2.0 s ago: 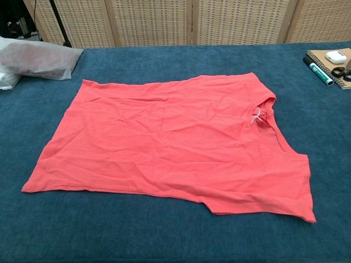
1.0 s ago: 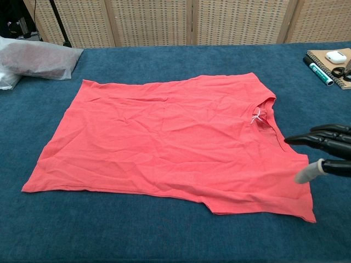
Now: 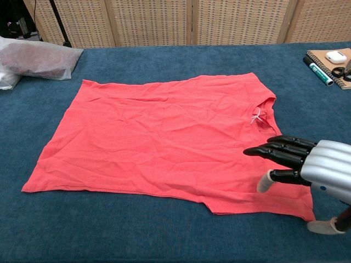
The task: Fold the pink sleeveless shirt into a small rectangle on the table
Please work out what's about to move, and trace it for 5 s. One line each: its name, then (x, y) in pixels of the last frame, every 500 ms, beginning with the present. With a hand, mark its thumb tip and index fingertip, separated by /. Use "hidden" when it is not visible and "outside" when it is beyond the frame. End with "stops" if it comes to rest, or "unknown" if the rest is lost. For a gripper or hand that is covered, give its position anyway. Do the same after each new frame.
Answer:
left robot hand: outside outside outside outside (0, 174)/(1, 138) (5, 186)/(24, 149) (19, 196)/(39, 165) (27, 191)/(45, 167) (39, 178)/(48, 169) (37, 174)/(43, 171) (26, 173)/(32, 170)
right robot hand: (308, 226)/(260, 191) (299, 210)/(261, 182) (292, 195)/(268, 183) (288, 196)/(278, 190) (286, 195)/(281, 191) (286, 192)/(282, 188) (286, 190)/(282, 186) (286, 189)/(282, 185) (286, 188)/(282, 185) (285, 191)/(281, 187) (282, 199)/(277, 195)

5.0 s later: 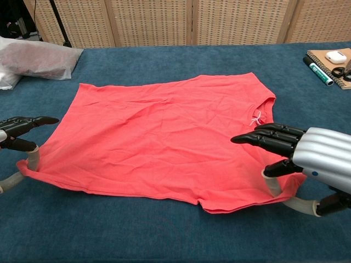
pink sleeveless shirt: (171, 144) (167, 160) (166, 182) (167, 177) (167, 150) (163, 130) (162, 124) (165, 125) (165, 126) (165, 129) (165, 129)
left robot hand: (26, 173)/(32, 170) (14, 196)/(20, 192) (1, 219)/(4, 214) (8, 187)/(16, 184) (23, 138)/(30, 132) (33, 113)/(38, 105) (42, 109)/(45, 101) (53, 109)/(55, 101) (60, 111)/(62, 102) (62, 108)/(66, 96) (55, 107)/(61, 75)
right robot hand: (282, 199)/(277, 195) (300, 227)/(293, 223) (323, 258)/(315, 256) (309, 219)/(301, 213) (270, 132)/(264, 122) (257, 92)/(253, 81) (257, 88)/(253, 78) (253, 90)/(250, 81) (252, 94)/(248, 83) (256, 99)/(242, 80) (267, 96)/(246, 52)

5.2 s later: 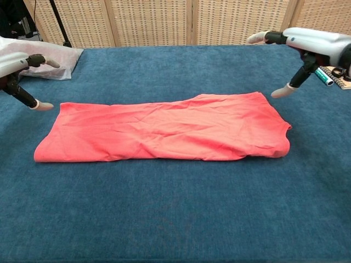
pink sleeveless shirt: (165, 129) (165, 129) (165, 129) (165, 129) (165, 129) (165, 129) (165, 129) (164, 129) (145, 125) (103, 120) (67, 117)
left robot hand: (52, 106)/(59, 66) (42, 108)/(52, 69) (53, 109)/(61, 86) (63, 111)/(69, 97) (67, 115)/(71, 103) (69, 118)/(72, 104) (70, 117)/(70, 106) (67, 113)/(66, 105) (49, 104)/(49, 96) (29, 96)/(29, 88) outside
right robot hand: (272, 95)/(248, 41) (325, 14)/(310, 0) outside outside outside (346, 26)/(346, 0) (346, 26)/(346, 0) (346, 26)/(346, 0) (346, 25)/(346, 0) (345, 27)/(344, 0) (342, 29)/(342, 0)

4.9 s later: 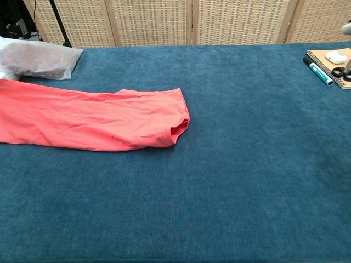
pink sleeveless shirt: (66, 117) (80, 116) (102, 115) (117, 117) (124, 117) (127, 118) (130, 120) stops
left robot hand: outside outside (63, 61)/(69, 54) (120, 73)/(124, 65) (142, 82)/(145, 74) (157, 89)/(160, 82) (167, 94)/(170, 79) (152, 92)/(156, 52) (109, 92)/(118, 70) (106, 100)/(115, 84) (113, 106)/(124, 92)
right robot hand: (342, 30)/(341, 0) (346, 25)/(345, 0) (349, 21)/(348, 0) outside outside outside outside outside outside (346, 29)/(346, 0) (347, 28)/(347, 0)

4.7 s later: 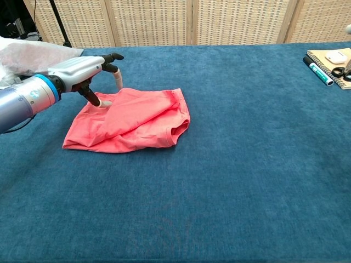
left robot hand: (111, 103)/(121, 88) (115, 108)/(126, 95) (117, 102)/(125, 94) (122, 95)/(127, 92) (139, 94)/(145, 92) (155, 109)/(162, 108) (163, 128)/(170, 127) (164, 116)/(197, 63) (127, 116)/(150, 65) (136, 141)/(160, 92) (134, 135)/(157, 84)

